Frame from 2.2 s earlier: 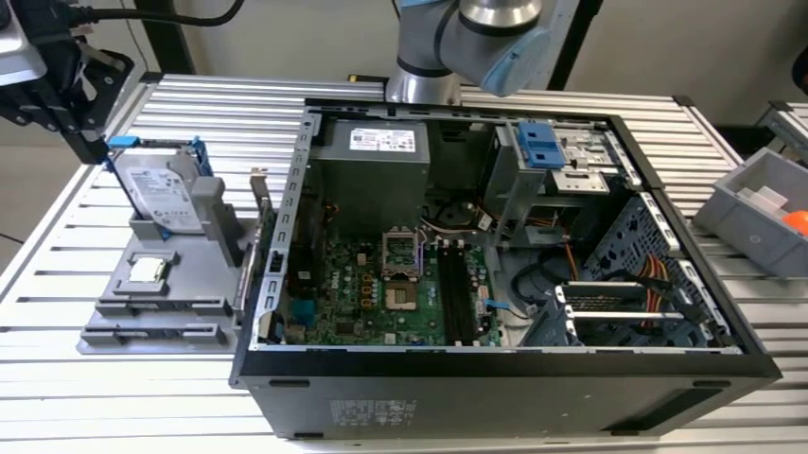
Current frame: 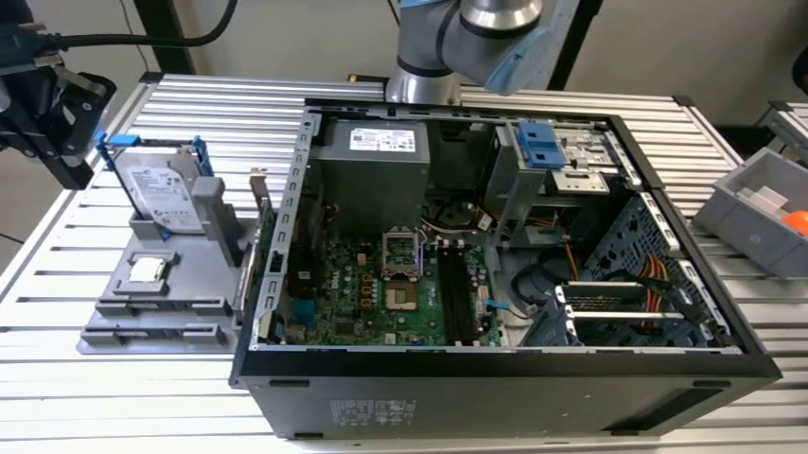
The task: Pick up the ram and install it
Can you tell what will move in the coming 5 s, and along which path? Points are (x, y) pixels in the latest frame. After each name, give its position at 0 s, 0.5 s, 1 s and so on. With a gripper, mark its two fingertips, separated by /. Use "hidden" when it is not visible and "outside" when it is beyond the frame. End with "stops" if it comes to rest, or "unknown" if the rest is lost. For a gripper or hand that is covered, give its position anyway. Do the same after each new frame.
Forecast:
gripper: (79, 183)/(79, 183) (76, 189)/(76, 189) (72, 194)/(72, 194) (68, 201)/(68, 201) (64, 206)/(64, 206) stops

